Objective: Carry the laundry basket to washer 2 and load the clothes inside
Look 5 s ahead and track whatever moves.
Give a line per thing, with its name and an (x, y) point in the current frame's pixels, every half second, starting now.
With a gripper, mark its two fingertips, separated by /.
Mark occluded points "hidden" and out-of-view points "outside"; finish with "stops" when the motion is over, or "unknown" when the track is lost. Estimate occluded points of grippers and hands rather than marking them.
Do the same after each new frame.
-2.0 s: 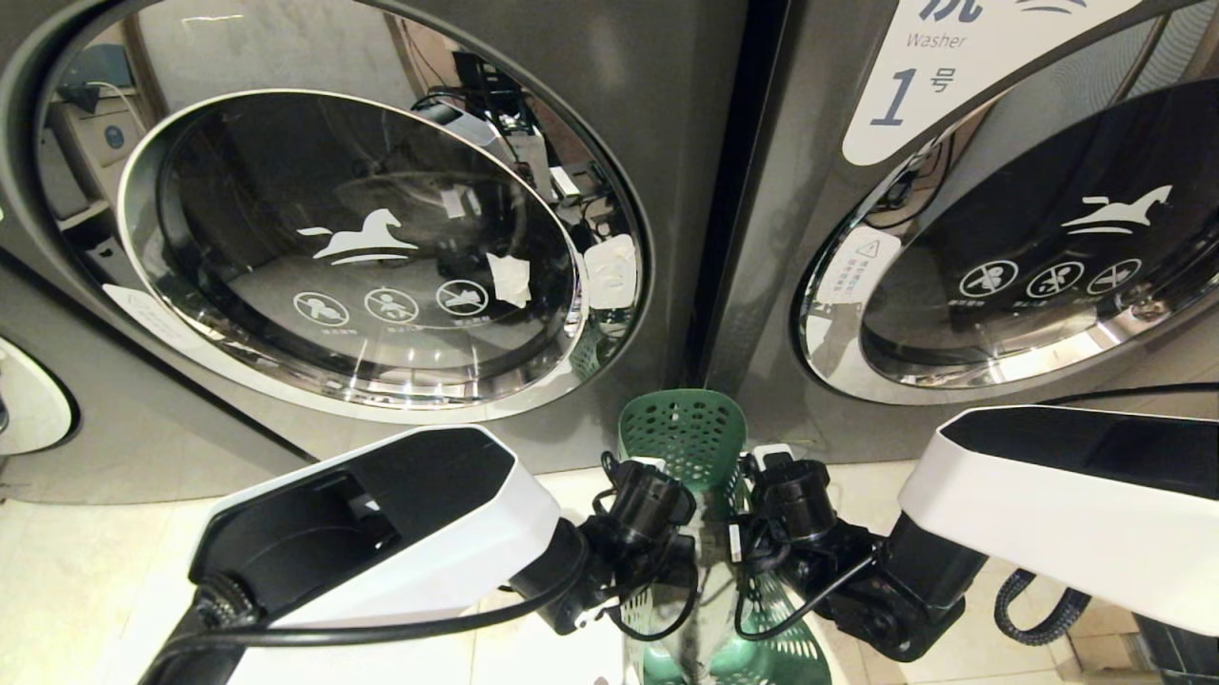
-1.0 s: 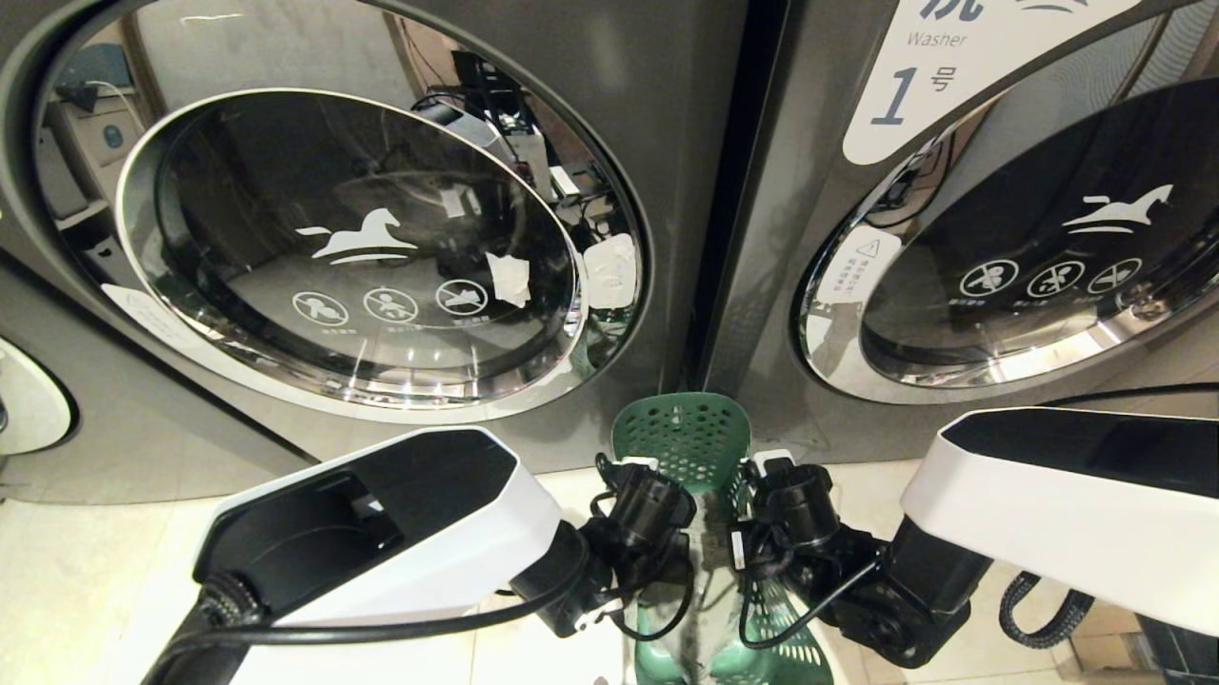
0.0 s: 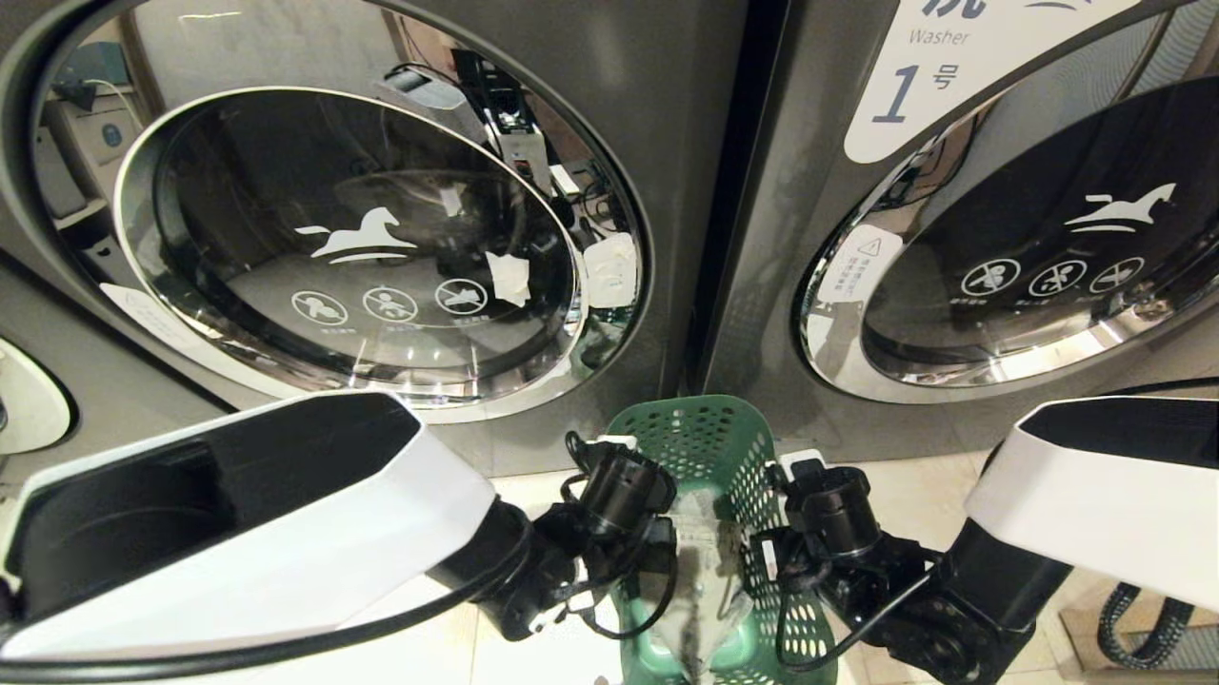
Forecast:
robot's left gripper: (609, 525)/(679, 533) (605, 504)/(668, 512) (540, 470)/(543, 470) (372, 509)/(375, 509) (176, 670)/(181, 670) outside outside outside outside outside outside
robot's right gripper: (752, 528)/(822, 516) (775, 505)/(850, 493) (863, 478)/(868, 478) (981, 489)/(986, 489) (1150, 564)/(1155, 564) (1199, 674)/(1205, 674) outside outside outside stops

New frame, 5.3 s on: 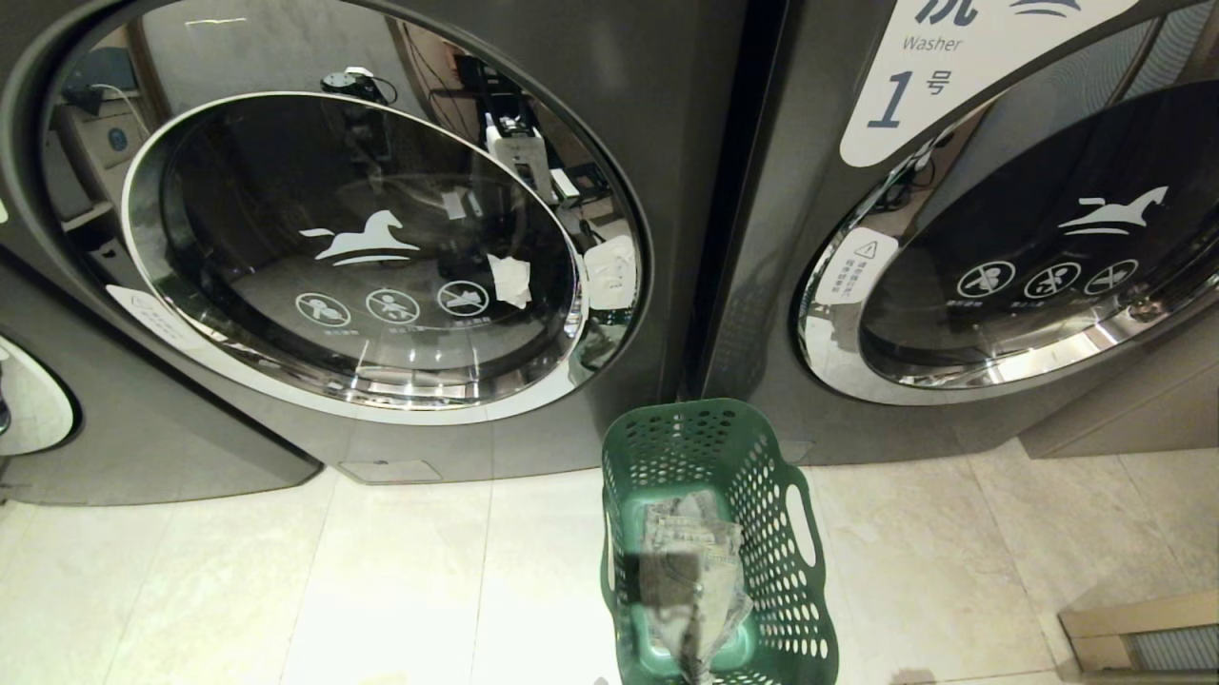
green laundry basket: (712, 561) (712, 561) (712, 561) (711, 567) (708, 584) (705, 602) (703, 614) (701, 622) (701, 624) (701, 624) (657, 624)
round chrome-rimmed washer door: (343, 205) (343, 205) (345, 208) (359, 226) (392, 270) (424, 315) (439, 337) (448, 351) (450, 354) (450, 354) (406, 356)

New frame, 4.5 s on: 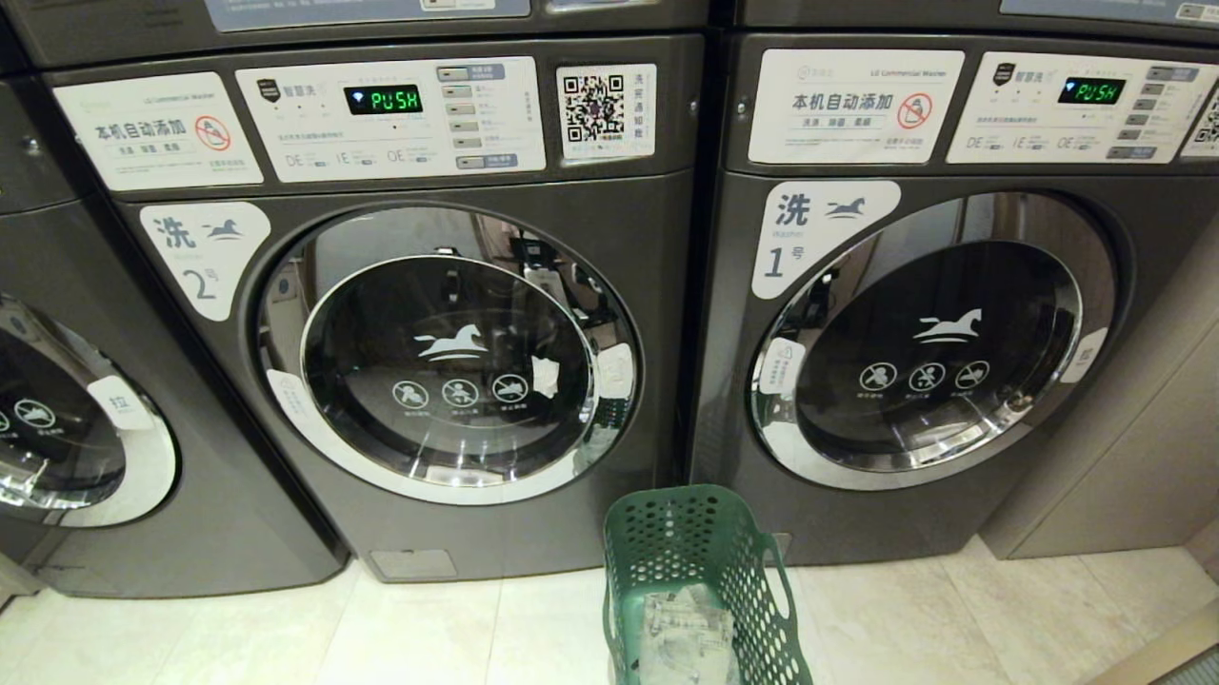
green laundry basket: (701, 624) (653, 624) (589, 624) (533, 624) (526, 624) (526, 624) (526, 624) (525, 618) (523, 605) (521, 591) (518, 577)
round chrome-rimmed washer door: (450, 354) (401, 356) (338, 356) (289, 356) (286, 356) (286, 356) (286, 356) (277, 347) (252, 323) (222, 293) (191, 263)

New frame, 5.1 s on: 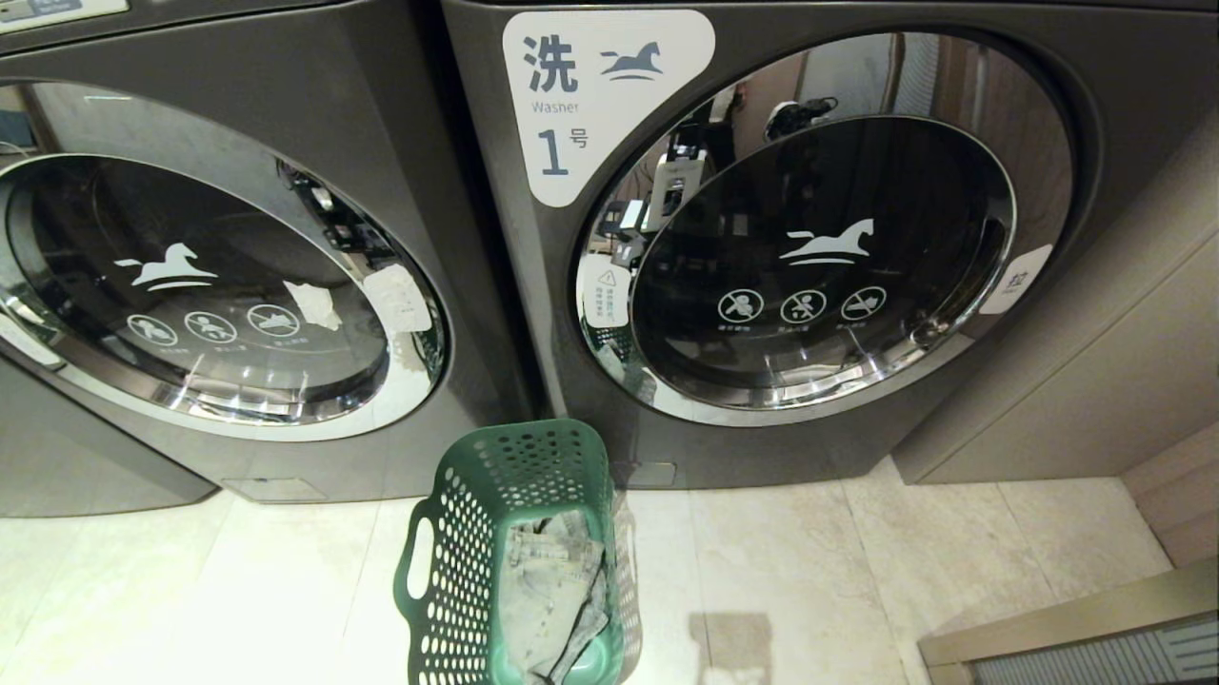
robot's left gripper: outside outside outside (257, 491)/(260, 491) (254, 468)/(257, 467) (264, 422)/(267, 421) (287, 427)/(293, 427) (291, 385)/(325, 396) (320, 348)/(365, 373) (326, 329)/(373, 357) (350, 314)/(394, 340)

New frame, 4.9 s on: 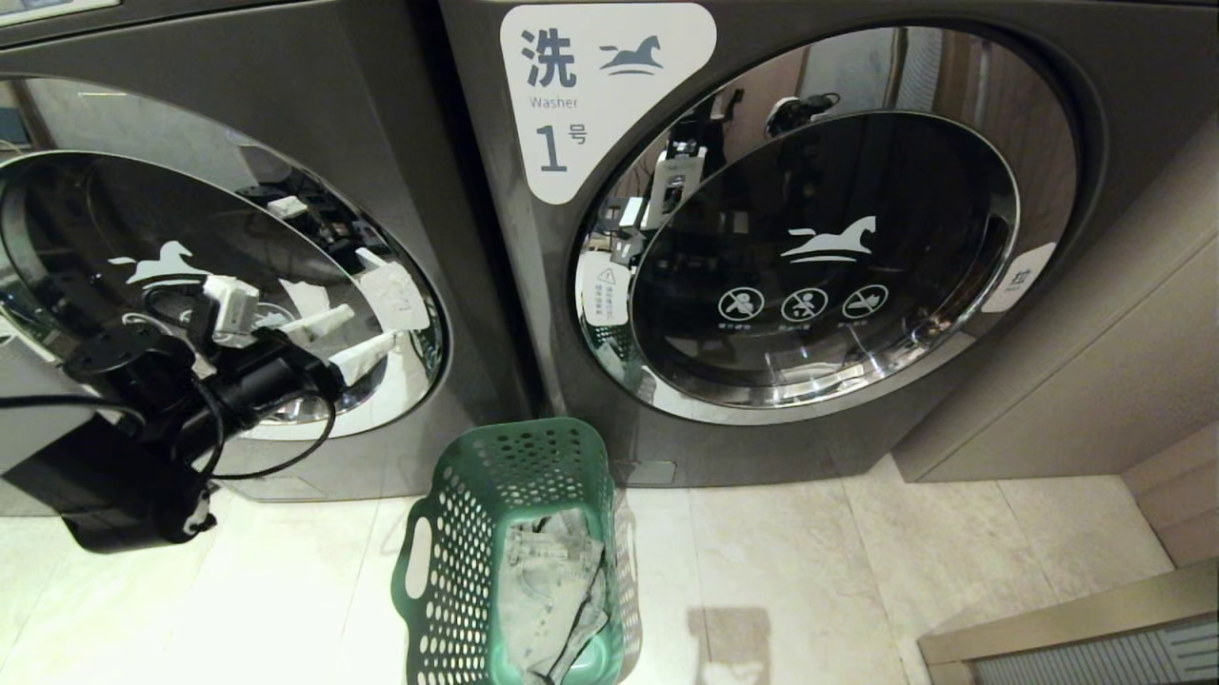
robot's left gripper: (346, 317)/(390, 342) (364, 309)/(407, 334) (372, 305)/(417, 328) (383, 303)/(427, 326) (389, 300)/(429, 322) (381, 319)/(419, 343) (367, 326)/(404, 349) (370, 315)/(408, 339) (387, 307)/(424, 332) (394, 296)/(426, 322) (411, 316)/(432, 350)

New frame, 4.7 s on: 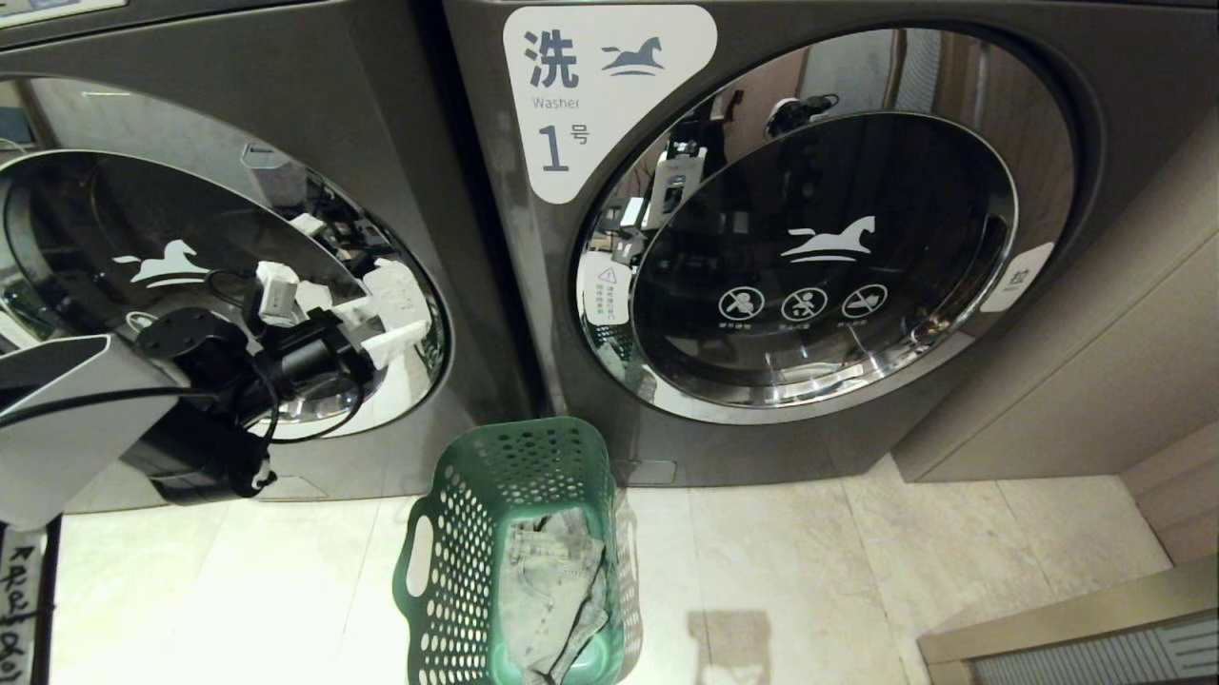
round chrome-rimmed washer door: (187, 259) (185, 261) (183, 263) (181, 264) (183, 264) (184, 263) (185, 263) (180, 264) (173, 267) (167, 274) (160, 280)
robot's left gripper: (403, 304)/(430, 335) (404, 326)/(420, 363) (398, 336)/(408, 377) (402, 334)/(413, 375) (412, 327)/(424, 370) (427, 328)/(437, 372) (439, 326)/(447, 372) (443, 337)/(443, 390) (443, 340)/(440, 396) (441, 361)/(433, 422) (415, 364)/(410, 422)

